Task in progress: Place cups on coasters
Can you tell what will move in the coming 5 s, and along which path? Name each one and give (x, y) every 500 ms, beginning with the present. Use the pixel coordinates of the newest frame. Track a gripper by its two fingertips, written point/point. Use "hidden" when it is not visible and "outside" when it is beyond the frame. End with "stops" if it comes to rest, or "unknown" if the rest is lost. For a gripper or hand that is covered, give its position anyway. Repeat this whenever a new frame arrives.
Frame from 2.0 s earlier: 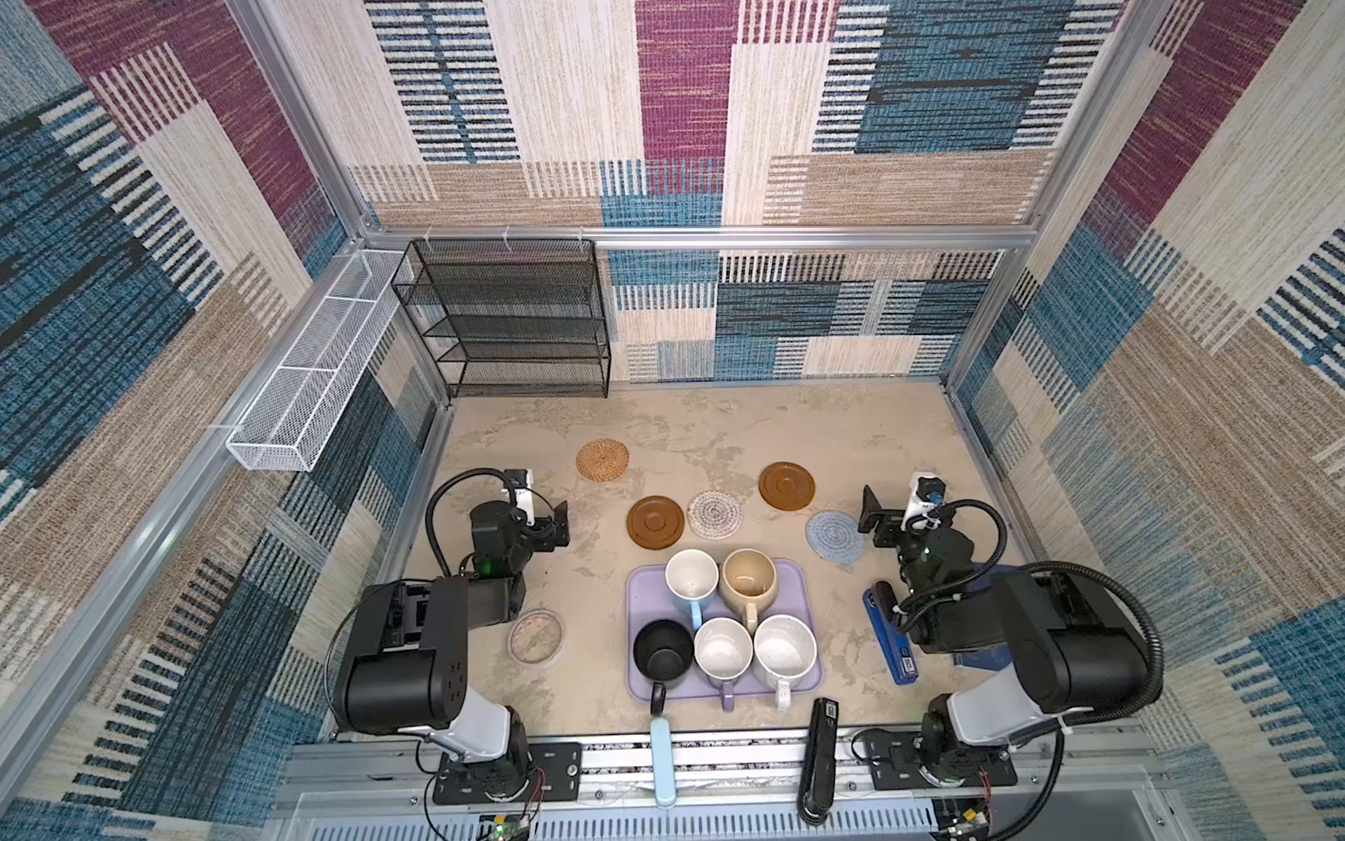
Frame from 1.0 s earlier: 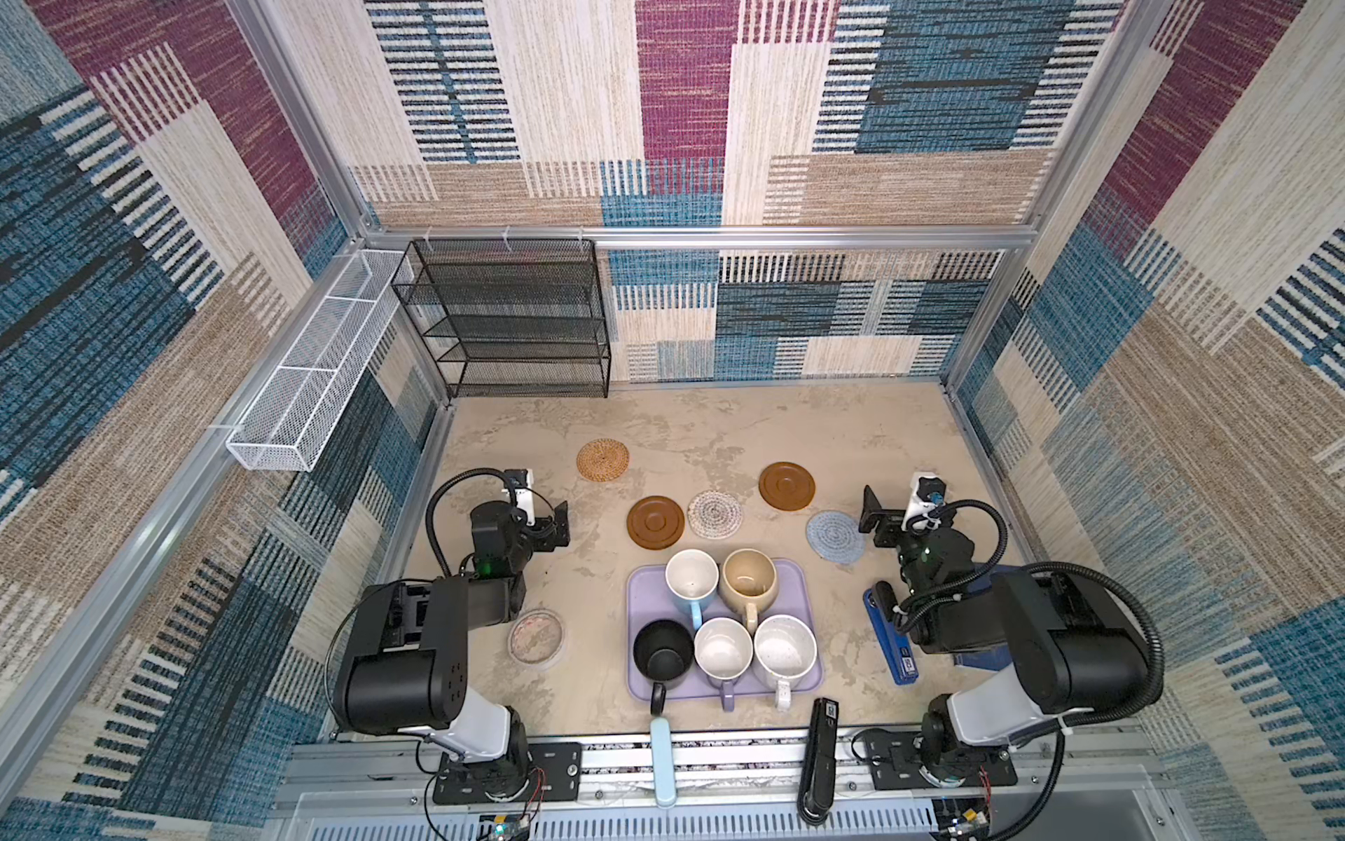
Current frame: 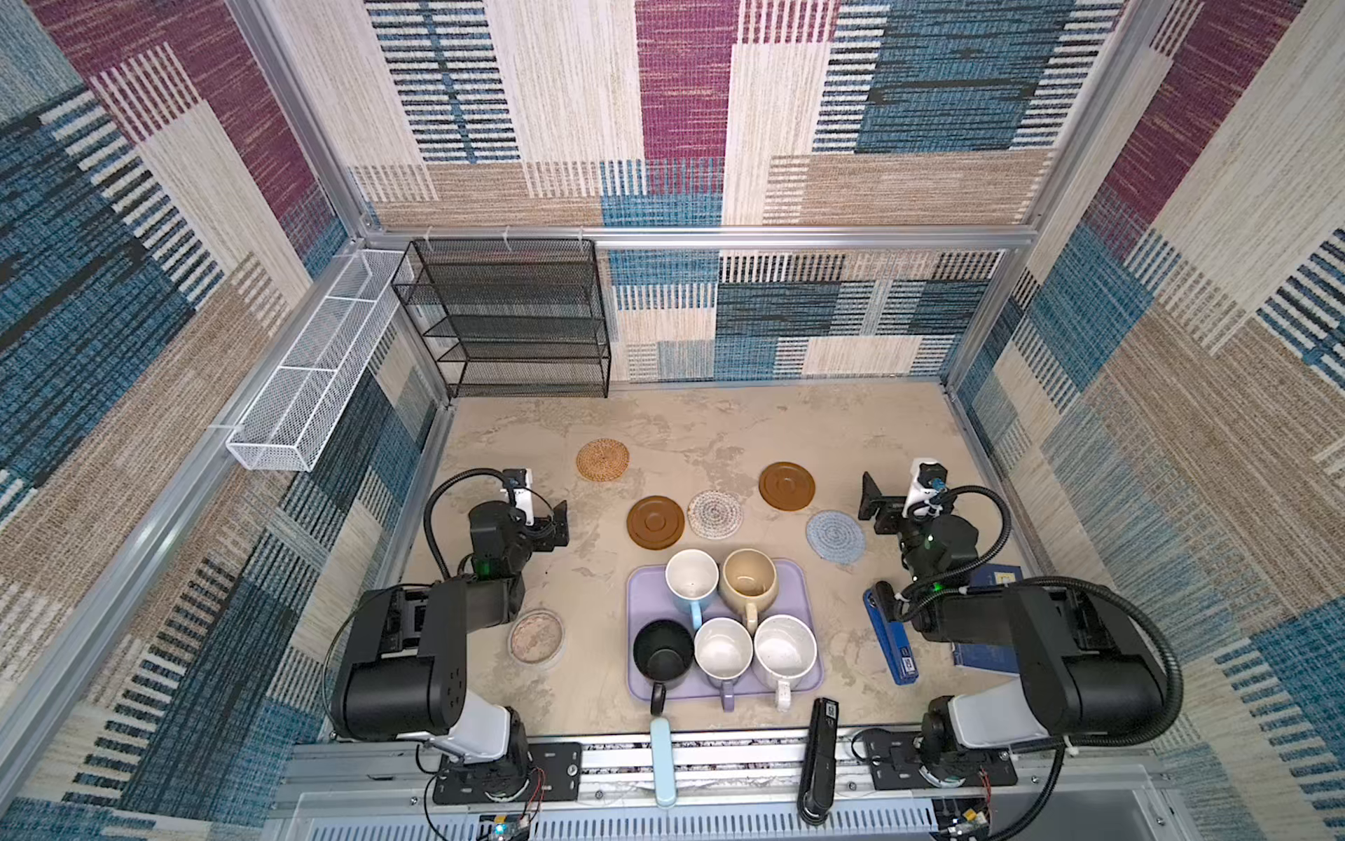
woven orange coaster: (603, 458) (603, 458) (603, 458) (603, 458) (603, 458) (603, 458) (599, 477) (584, 507) stops
robot's left gripper: (515, 503)/(565, 504) (493, 462)/(545, 452) (544, 456)/(587, 441) (575, 459)/(614, 452) (577, 455)/(611, 451) (582, 459)/(612, 456) (576, 480)/(604, 477) (561, 510)/(591, 507) (564, 511)/(593, 507) (596, 501)/(646, 499) (628, 512)/(672, 513)
robot's right gripper: (867, 475)/(921, 475) (884, 444)/(939, 450) (852, 434)/(895, 438) (777, 434)/(814, 432) (750, 439)/(786, 435) (749, 446)/(784, 441) (750, 451)/(785, 445) (744, 457)/(775, 449) (743, 454)/(774, 446) (746, 451)/(777, 443) (740, 464)/(767, 455)

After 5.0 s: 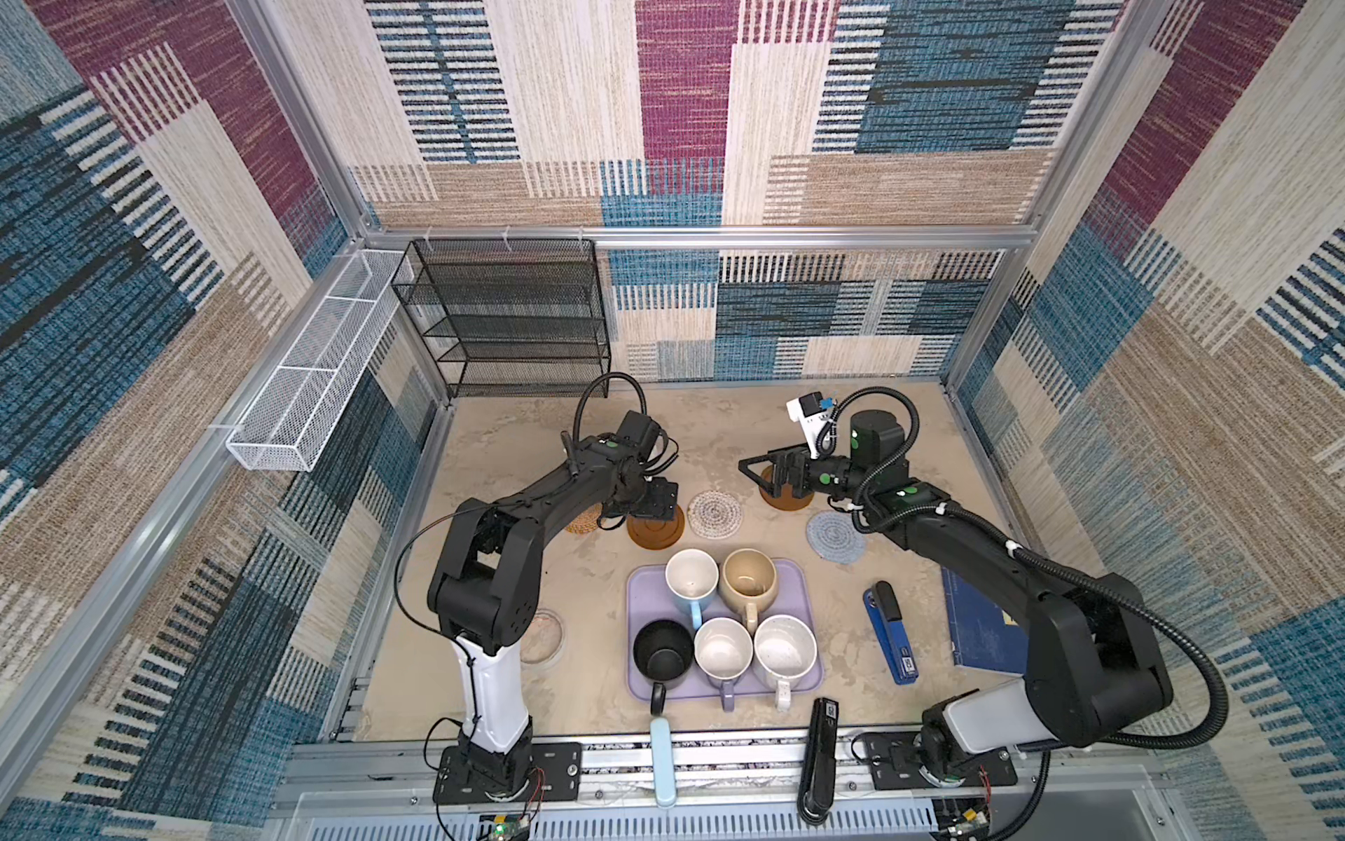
robot's left gripper: (629, 511)/(673, 513) (634, 518)/(668, 521) (635, 510)/(662, 513) (636, 499)/(662, 501) (634, 486)/(666, 487) (636, 481)/(684, 475) (631, 512)/(677, 503) (636, 511)/(680, 501) (636, 510)/(680, 500) (637, 509)/(680, 498) (640, 497)/(683, 486)
robot's right gripper: (740, 465)/(767, 456) (740, 472)/(771, 469) (740, 473)/(772, 472) (737, 476)/(769, 476) (731, 471)/(765, 469) (717, 485)/(751, 480) (708, 510)/(731, 503) (708, 499)/(729, 492) (717, 501)/(737, 495) (717, 499)/(740, 493) (705, 472)/(751, 460)

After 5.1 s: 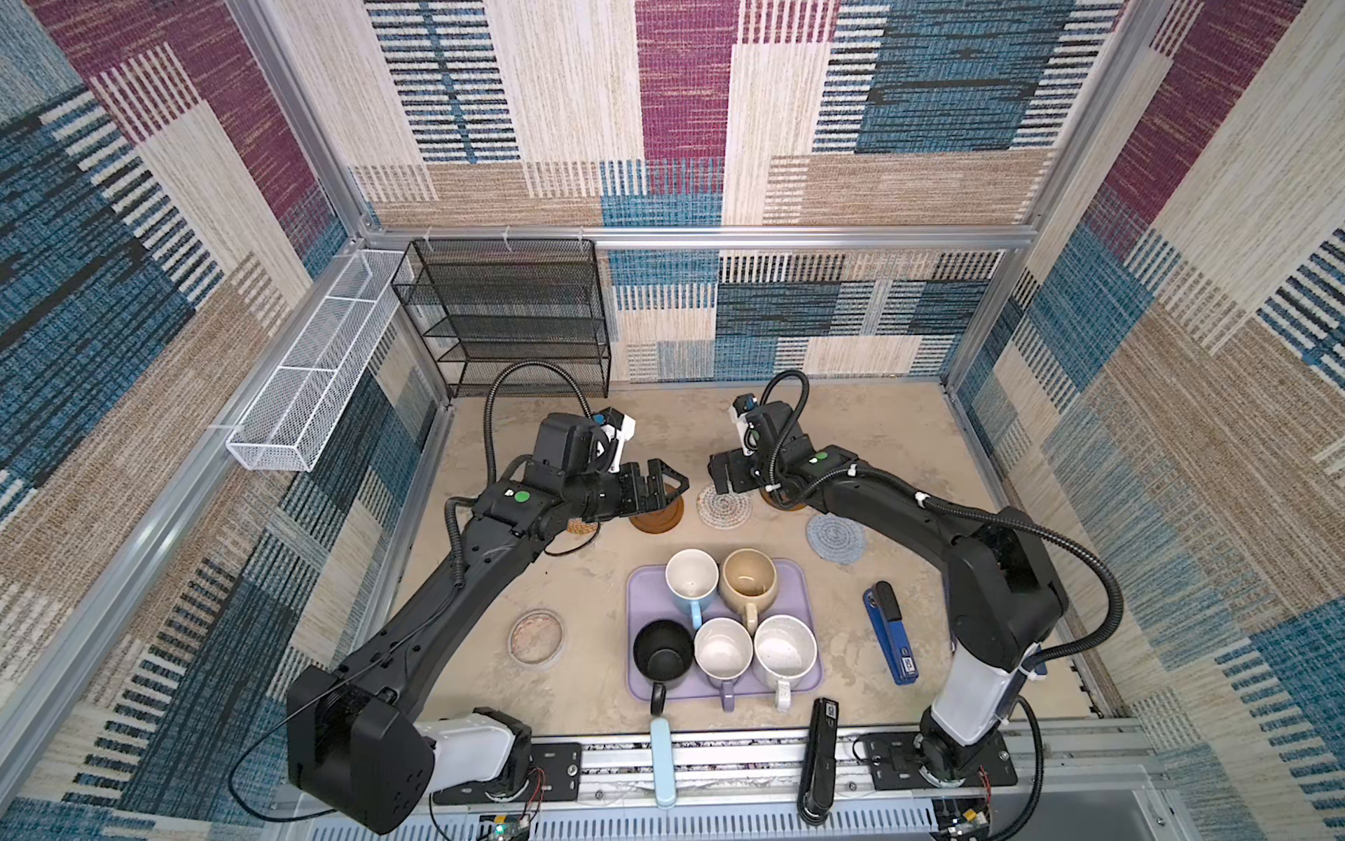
robot's left gripper: (646, 495)/(688, 484) (689, 492)/(731, 484) (708, 497)/(750, 489) (710, 502)/(752, 495) (711, 504)/(752, 497) (712, 505)/(753, 498) (712, 504)/(753, 497) (710, 498)/(753, 491) (721, 493)/(764, 490) (743, 516)/(788, 517) (745, 517)/(789, 518)
robot's right gripper: (711, 467)/(758, 455) (753, 462)/(796, 459) (765, 470)/(787, 470) (765, 485)/(784, 484) (770, 492)/(789, 492) (771, 501)/(790, 501) (766, 507)/(784, 506) (767, 478)/(790, 477) (788, 475)/(837, 477) (809, 517)/(842, 521) (820, 535)/(839, 537)

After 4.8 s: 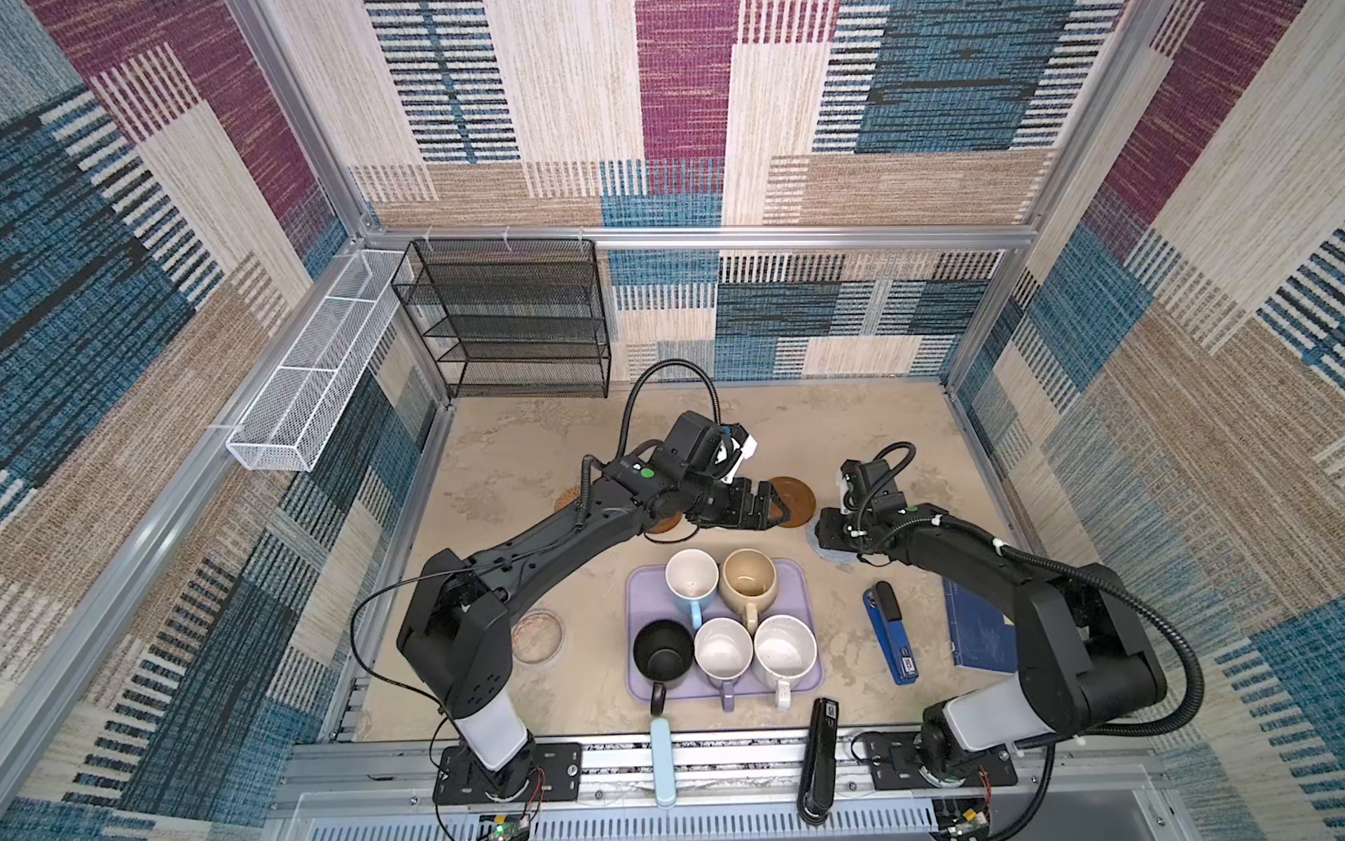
blue woven coaster: (834, 534) (836, 533) (853, 512) (856, 503) stops
robot's left gripper: (746, 516)/(790, 517) (743, 516)/(787, 519) (732, 517)/(777, 520) (725, 518)/(771, 521) (712, 504)/(761, 507) (677, 509)/(728, 514) (664, 583)/(713, 592) (669, 600)/(710, 611) (672, 604)/(703, 611) stops
robot's right gripper: (816, 530)/(839, 533) (821, 535)/(837, 537) (840, 513)/(857, 516) (838, 499)/(857, 501) (832, 451)/(883, 460) (811, 457)/(851, 461) (788, 515)/(824, 513) (785, 526)/(820, 525) stops

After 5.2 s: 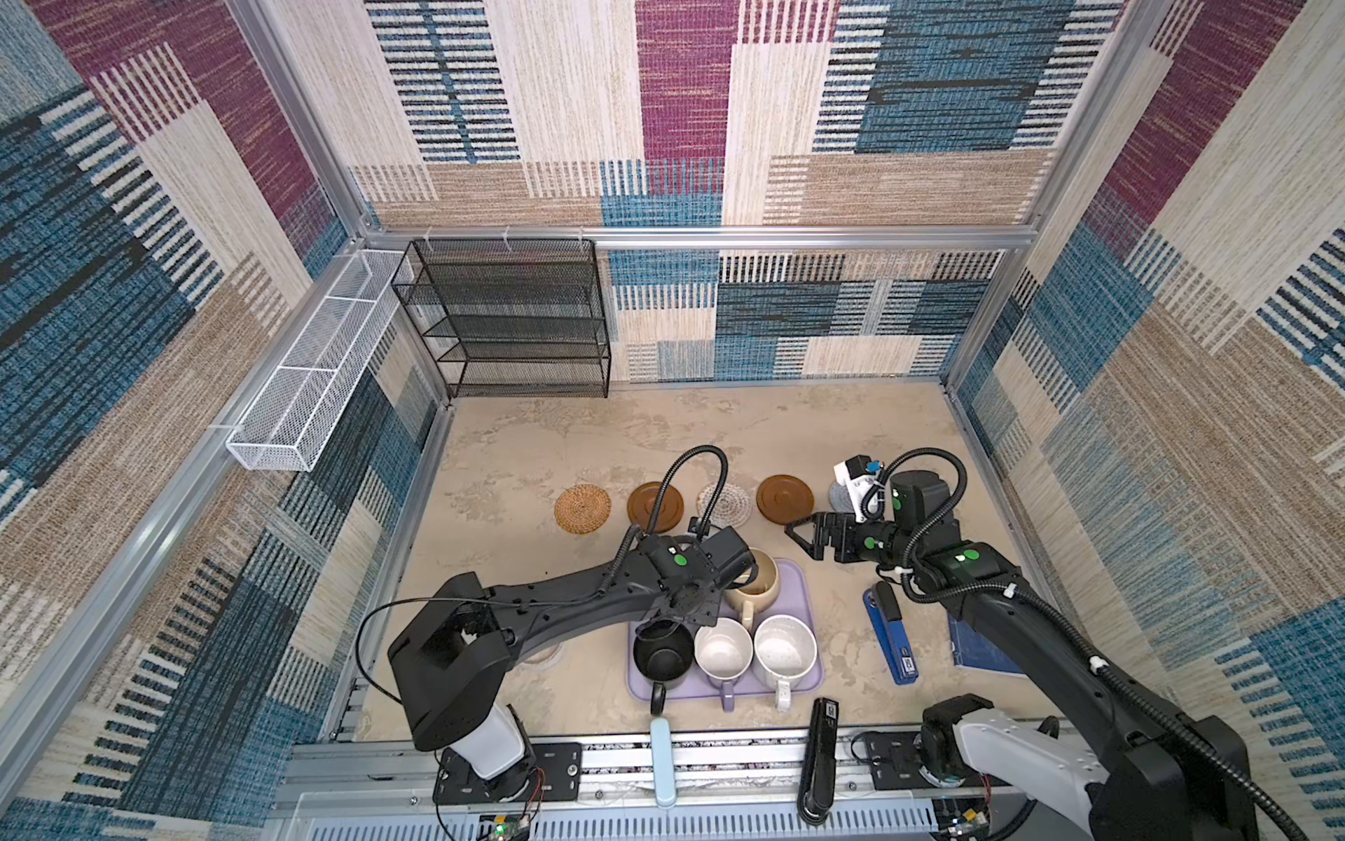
robot's left gripper: (679, 600)/(699, 604) (688, 602)/(696, 604) (693, 600)/(702, 602) (687, 594)/(696, 596) (629, 556)/(638, 557) (585, 533)/(593, 532) (572, 515)/(581, 515) stops
robot's right gripper: (785, 528)/(822, 528) (785, 525)/(822, 523) (785, 515)/(821, 511) (782, 512)/(814, 505) (749, 515)/(778, 501) (696, 506)/(727, 491) (675, 501)/(706, 488) (665, 494)/(697, 482) stops

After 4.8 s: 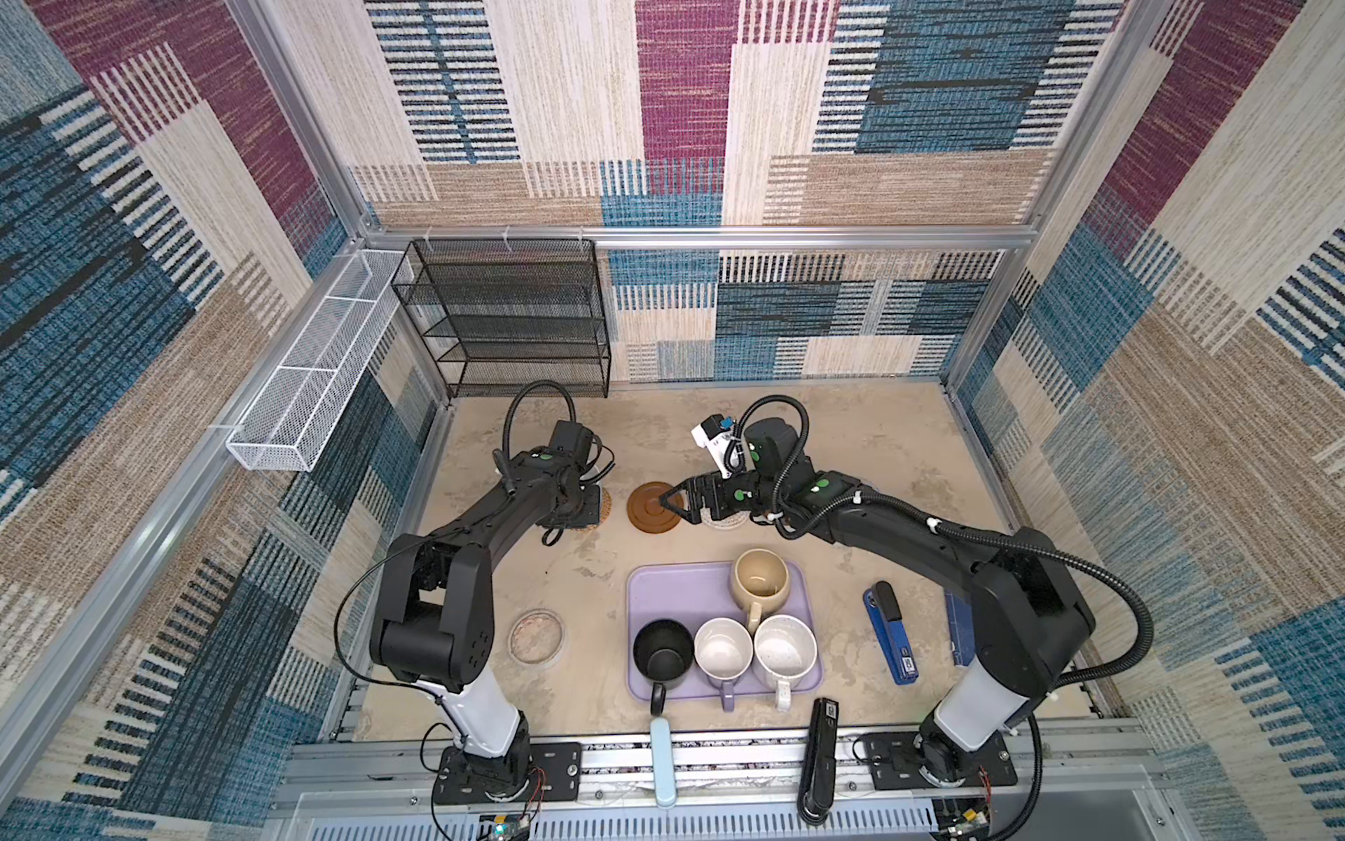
robot's left gripper: (572, 519)/(581, 518) (551, 513)/(594, 512) (547, 496)/(602, 488) (606, 521)/(652, 512) (657, 570)/(701, 565) (665, 575)/(710, 568) stops
robot's right gripper: (660, 501)/(693, 489) (661, 503)/(694, 492) (680, 494)/(719, 481) (724, 538)/(768, 526) (743, 565)/(785, 560) (739, 584)/(786, 582) (742, 584)/(790, 585) (737, 598)/(787, 598) stops

